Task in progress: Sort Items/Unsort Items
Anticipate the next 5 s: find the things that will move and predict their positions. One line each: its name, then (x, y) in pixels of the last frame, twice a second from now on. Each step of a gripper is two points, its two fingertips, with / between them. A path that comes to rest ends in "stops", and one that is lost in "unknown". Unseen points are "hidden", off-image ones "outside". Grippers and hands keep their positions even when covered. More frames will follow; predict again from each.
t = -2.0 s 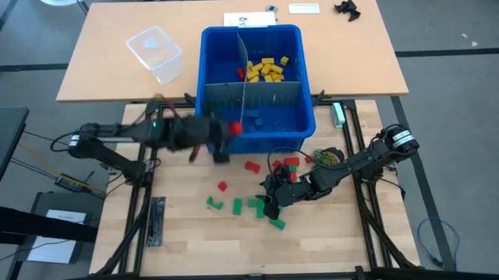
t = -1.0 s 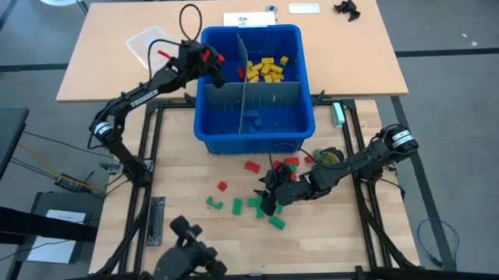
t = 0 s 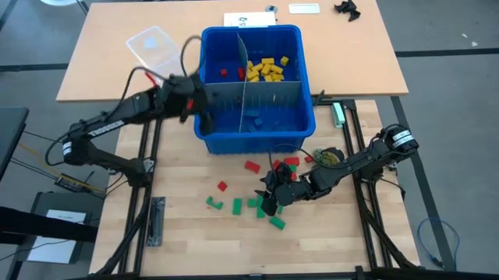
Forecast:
small red cube: (222, 186) (222, 186) (222, 186) (222, 186) hidden hidden hidden (227, 75) (221, 60) hidden hidden
robot's left gripper: (219, 95)/(224, 110) (216, 144)/(218, 159) (217, 178)/(216, 193) (225, 183)/(221, 195) (224, 181)/(220, 192) (221, 183)/(218, 190) (231, 172)/(230, 179) (227, 83)/(231, 91) (219, 58)/(224, 63) (214, 53)/(225, 64) (224, 102)/(230, 117)

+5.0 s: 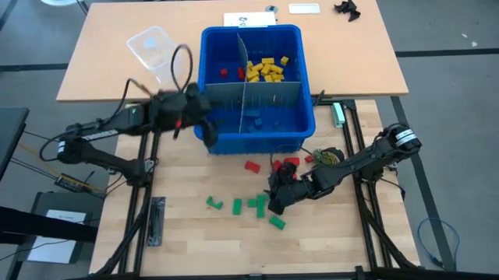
small red cube: (292, 176) hidden hidden hidden hidden hidden hidden (249, 164) (247, 166) (245, 168) (244, 169)
robot's left gripper: (224, 102)/(230, 117) (227, 146)/(230, 158) (228, 152)/(232, 164) (229, 152)/(232, 164) (229, 152)/(232, 164) (230, 153)/(232, 166) (243, 171)/(243, 185) (245, 163)/(249, 177) (245, 160)/(249, 174) (247, 164)/(250, 178) (247, 165)/(250, 178)
robot's right gripper: (264, 190)/(268, 179) (284, 175)/(293, 167) (288, 176)/(298, 171) (290, 179)/(298, 174) (291, 182)/(295, 177) (275, 185)/(278, 180) (253, 177)/(255, 171) (244, 169)/(246, 163) (243, 171)/(245, 164) (240, 175)/(241, 168) (239, 174)/(240, 168)

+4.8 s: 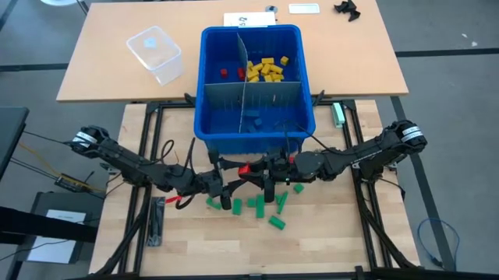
small red cube: (244, 170) (243, 169) (242, 163) (235, 112) (225, 65) (220, 61) (220, 76) stops
robot's left gripper: (247, 164)/(250, 178) (247, 166)/(249, 175) (245, 156)/(248, 166) (241, 117)/(246, 125) (216, 54)/(223, 61) (217, 51)/(223, 56) (213, 44)/(223, 54) (223, 94)/(228, 107) (229, 145)/(232, 158) (231, 151)/(235, 164) (232, 151)/(235, 164)
robot's right gripper: (239, 175)/(240, 168) (239, 176)/(240, 168) (258, 167)/(258, 153) (281, 152)/(284, 138) (271, 157)/(276, 144) (267, 158)/(272, 146) (267, 159)/(272, 147) (271, 177)/(274, 164) (285, 179)/(289, 166) (295, 166)/(300, 156) (292, 158)/(298, 151)

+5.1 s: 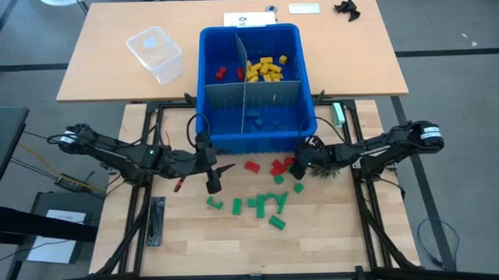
red rectangular block: (292, 161) (290, 175) (290, 174) (290, 172) (290, 172) (290, 172) (285, 175) (273, 185) (266, 191) stops
small green cube: (291, 169) (292, 183) (291, 185) (290, 186) (290, 187) (290, 187) (290, 187) (290, 188) hidden hidden (290, 188)
small green cube: (278, 179) (278, 180) (278, 180) (278, 180) (278, 180) (278, 180) (277, 182) (273, 187) hidden hidden hidden
robot's left gripper: (232, 151)/(235, 164) (231, 152)/(235, 164) (232, 152)/(235, 165) (236, 155)/(239, 168) (237, 155)/(241, 168) (238, 155)/(241, 167) (238, 155)/(241, 168) (241, 164)/(242, 178) (261, 184)/(259, 196) (267, 192)/(265, 203) (266, 191)/(265, 199)
robot's right gripper: (292, 160)/(298, 153) (290, 175)/(293, 166) (296, 180)/(297, 168) (292, 184)/(293, 172) (292, 177)/(294, 166) (293, 177)/(294, 168) (288, 180)/(289, 174) (276, 189)/(276, 182) (270, 196)/(269, 190) (270, 198)/(269, 191) (272, 202)/(269, 189)

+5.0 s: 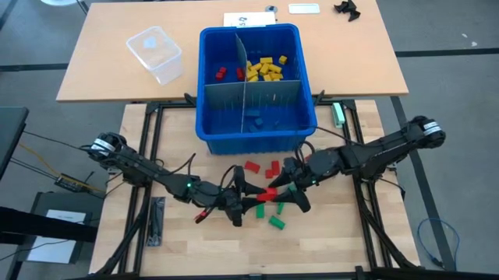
red rectangular block: (267, 194) (258, 174) (245, 151) (235, 120) (222, 86) (216, 72) hidden hidden (222, 82) stops
robot's left gripper: (266, 191)/(265, 199) (258, 169)/(261, 177) (242, 148)/(246, 156) (231, 115)/(237, 122) (216, 82)/(222, 88) (213, 65)/(219, 68) (207, 61)/(218, 67) (211, 88)/(221, 98) (220, 141)/(225, 154) (222, 163)/(226, 178) (226, 172)/(230, 186)
robot's right gripper: (272, 202)/(269, 189) (285, 179)/(282, 164) (283, 174)/(282, 159) (278, 177)/(278, 163) (278, 177)/(278, 163) (275, 178)/(275, 164) (276, 178)/(276, 164) (276, 179)/(276, 165) (276, 180)/(275, 166) (278, 185)/(278, 171) (280, 190)/(280, 177)

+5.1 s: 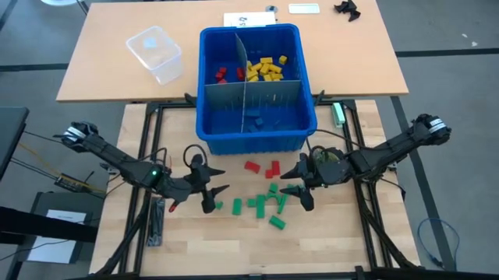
small red cube: (269, 173) (269, 173) (269, 173) (269, 173) (269, 173) (269, 175) (268, 176) (268, 177) (258, 174) (247, 130) (249, 76)
robot's left gripper: (225, 173)/(229, 186) (226, 173)/(229, 186) (226, 172)/(230, 185) (225, 172)/(230, 185) (225, 172)/(230, 185) (226, 172)/(230, 184) (227, 171)/(231, 184) (227, 171)/(232, 183) (227, 170)/(232, 183) (224, 159)/(230, 171) (224, 161)/(231, 172)
robot's right gripper: (280, 192)/(280, 179) (276, 193)/(276, 181) (268, 202)/(270, 189) (271, 196)/(273, 185) (277, 189)/(282, 176) (270, 182)/(272, 171) (268, 179)/(269, 169) (267, 182)/(267, 176) (256, 185)/(256, 177) (243, 131)/(245, 124) (246, 75)/(250, 70)

